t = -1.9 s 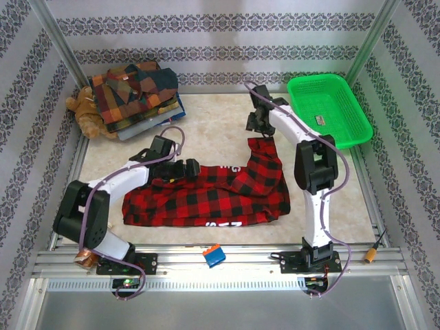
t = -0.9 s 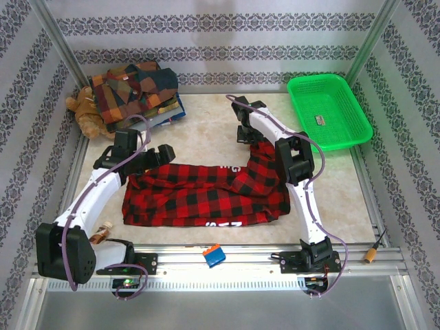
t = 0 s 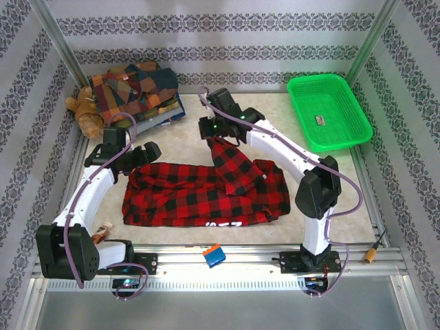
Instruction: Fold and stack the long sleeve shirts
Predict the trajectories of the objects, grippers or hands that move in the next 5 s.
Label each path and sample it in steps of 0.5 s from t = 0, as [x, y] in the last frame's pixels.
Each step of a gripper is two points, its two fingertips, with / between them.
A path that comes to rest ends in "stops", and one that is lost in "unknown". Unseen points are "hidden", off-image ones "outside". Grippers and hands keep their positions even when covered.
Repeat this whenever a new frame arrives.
red and black plaid shirt: [208, 191] [206, 192] [206, 194] [206, 195] [206, 195] [206, 195] [204, 189] [204, 182] [206, 177] [210, 173] [214, 168]
robot's left gripper: [137, 163]/[156, 153] [131, 163]/[151, 152] [127, 162]/[147, 150] [127, 167]/[147, 155] [136, 183]/[155, 170] [167, 187]/[177, 182] [161, 182]/[171, 177] [169, 189]/[179, 183] [172, 193]/[188, 184] [154, 188]/[167, 182] [169, 199]/[181, 193]
robot's right gripper: [204, 127]/[204, 127] [182, 150]/[183, 150] [164, 165]/[164, 165] [152, 173]/[161, 170] [182, 160]/[200, 159] [232, 177]/[237, 179] [239, 174]/[244, 175] [230, 138]/[236, 141] [228, 110]/[238, 114] [220, 154]/[223, 155] [226, 140]/[231, 142]

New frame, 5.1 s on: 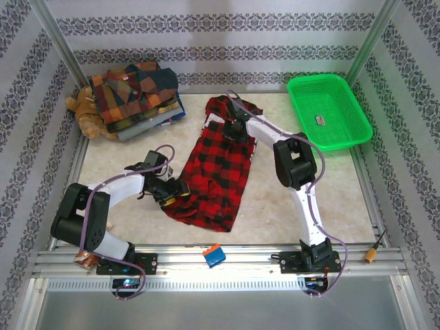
red and black plaid shirt: [217, 166] [218, 164] [218, 164] [218, 164] [218, 163] [220, 159] [222, 149] [224, 138] stops
robot's left gripper: [175, 200]/[187, 194] [169, 189]/[185, 179] [165, 205]/[180, 198] [166, 207]/[179, 202] [168, 209]/[179, 205] [175, 206]/[175, 205] [186, 173]/[186, 173] [197, 136]/[197, 136] [201, 127]/[201, 127] [203, 128]/[203, 128] [200, 124]/[210, 114]
robot's right gripper: [226, 136]/[232, 139] [224, 129]/[240, 135] [229, 215]/[246, 220] [221, 222]/[236, 227] [218, 221]/[231, 225] [226, 223]/[226, 224] [226, 194]/[226, 194] [241, 159]/[241, 159] [248, 146]/[248, 146] [249, 142]/[249, 143] [247, 130]/[256, 136]

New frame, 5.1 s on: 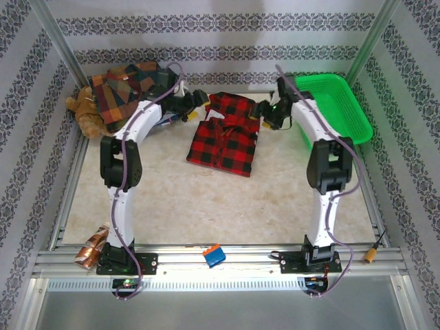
red and black plaid shirt: [225, 135] [225, 135] [225, 135] [225, 135] [226, 136] [230, 143] [233, 167] [230, 178] [230, 178] [230, 179] [219, 175]
robot's left gripper: [196, 113]/[207, 102] [200, 127]/[208, 122] [202, 154]/[211, 149] [203, 161]/[216, 154] [201, 169]/[213, 159] [194, 168]/[206, 158] [182, 158]/[194, 148] [164, 159]/[174, 148] [176, 179]/[184, 169] [183, 182]/[192, 173] [187, 177]/[189, 175]
robot's right gripper: [252, 117]/[262, 125] [235, 126]/[240, 128] [221, 128]/[227, 130] [224, 117]/[233, 122] [233, 117]/[239, 120] [236, 154]/[241, 157] [211, 182]/[216, 190] [217, 156]/[224, 163] [218, 175]/[218, 175] [222, 176]/[223, 176] [222, 177]/[223, 177]

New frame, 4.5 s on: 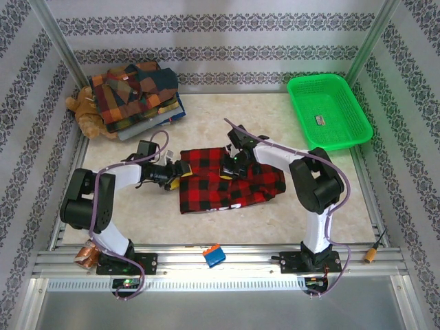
red and black plaid shirt: [230, 179] [219, 175] [209, 172] [183, 164] [199, 165] [206, 166] [197, 166] [191, 167] stops
robot's left gripper: [182, 182]/[191, 173] [187, 177]/[189, 176] [178, 163]/[180, 162] [168, 149]/[169, 149] [182, 157]/[183, 157] [181, 159]/[183, 159] [168, 150]/[170, 151] [169, 153]/[171, 153] [171, 157]/[173, 158] stops
robot's right gripper: [222, 176]/[222, 176] [223, 177]/[223, 177] [208, 174]/[209, 174] [175, 163]/[177, 165] [193, 155]/[199, 163] [212, 149]/[221, 158] [235, 163]/[245, 168] [200, 156]/[203, 158] [182, 140]/[187, 144] [187, 137]/[194, 144] [199, 161]/[201, 163]

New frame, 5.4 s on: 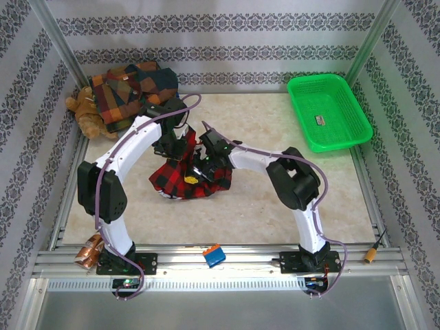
red and black plaid shirt: [192, 168] [190, 167] [194, 168] [199, 168] [203, 168] [208, 167] [211, 168] [213, 168] [215, 166] [217, 166] [221, 166]
robot's left gripper: [175, 158]/[176, 158] [176, 158]/[178, 158] [175, 159]/[177, 159] [175, 159]/[177, 159] [185, 158]/[187, 158] [205, 163]/[207, 162] [219, 164]/[221, 163] [231, 153]/[248, 141] [203, 158]/[207, 155] [199, 182]/[200, 181] [206, 156]/[209, 154]
robot's right gripper: [185, 180]/[186, 180] [169, 183]/[172, 186] [193, 180]/[200, 188] [228, 172]/[236, 177] [239, 185]/[242, 186] [236, 184]/[237, 185] [234, 185]/[236, 186] [257, 173]/[266, 179] [221, 159]/[223, 160] [231, 179]/[232, 179] [228, 158]/[234, 160]

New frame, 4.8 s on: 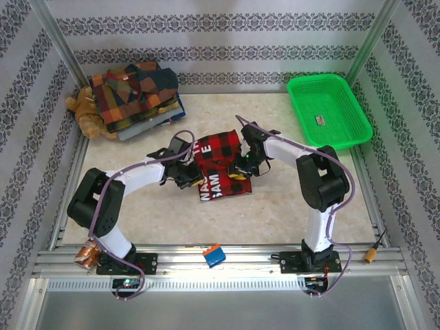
red and black plaid shirt: [221, 166] [220, 167] [220, 167] [220, 167] [220, 167] [225, 165] [232, 164] [236, 165] [239, 167] stops
robot's left gripper: [200, 180]/[202, 179] [210, 140]/[213, 138] [206, 153]/[209, 151] [193, 136]/[211, 127] [173, 151]/[188, 140] [162, 148]/[177, 137] [156, 148]/[172, 138] [149, 127]/[165, 116] [153, 141]/[168, 130] [154, 148]/[168, 135] [196, 165]/[204, 160]
robot's right gripper: [231, 176]/[235, 178] [226, 129]/[229, 130] [223, 141]/[227, 142] [232, 133]/[248, 136] [231, 162]/[247, 164] [228, 164]/[235, 164] [231, 166]/[232, 166] [282, 132]/[283, 132] [232, 175]/[233, 174] [203, 191]/[219, 182] [239, 159]/[249, 159]

